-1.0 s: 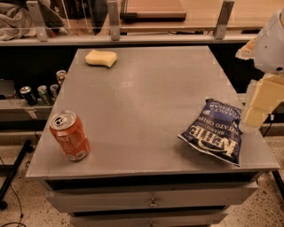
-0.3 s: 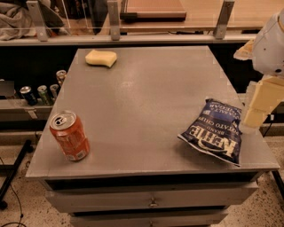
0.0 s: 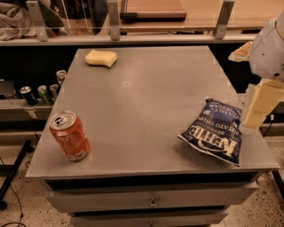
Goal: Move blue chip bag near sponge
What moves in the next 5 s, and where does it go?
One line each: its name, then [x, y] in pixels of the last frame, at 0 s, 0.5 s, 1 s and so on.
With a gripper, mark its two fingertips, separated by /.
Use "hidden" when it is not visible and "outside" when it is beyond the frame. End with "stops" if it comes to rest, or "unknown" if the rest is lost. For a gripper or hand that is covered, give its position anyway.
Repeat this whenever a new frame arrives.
blue chip bag: [216, 131] [216, 131] [216, 131] [214, 130] [213, 124] [216, 117] [223, 108] [229, 99] [224, 90] [208, 74] [191, 58]
robot gripper: [229, 58]/[245, 132] [214, 67]/[241, 136] [204, 80]/[240, 142] [203, 91]/[237, 145] [205, 107]/[229, 140] [213, 105]/[230, 131] [225, 94]/[236, 115] [232, 85]/[242, 107] [228, 77]/[237, 98] [212, 61]/[220, 82] [197, 45]/[204, 66]

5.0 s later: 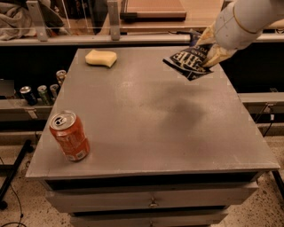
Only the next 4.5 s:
blue chip bag: [191, 58] [178, 55] [165, 51] [157, 48] [150, 45] [142, 42] [135, 42] [129, 43] [125, 44] [128, 57]
robot gripper: [197, 45]/[204, 66] [183, 42]/[190, 62] [169, 39]/[176, 58] [162, 37]/[168, 55] [154, 34]/[161, 52] [146, 32]/[153, 50] [138, 31]/[146, 49] [133, 32]/[140, 50] [128, 34]/[136, 51] [126, 34]/[135, 56]

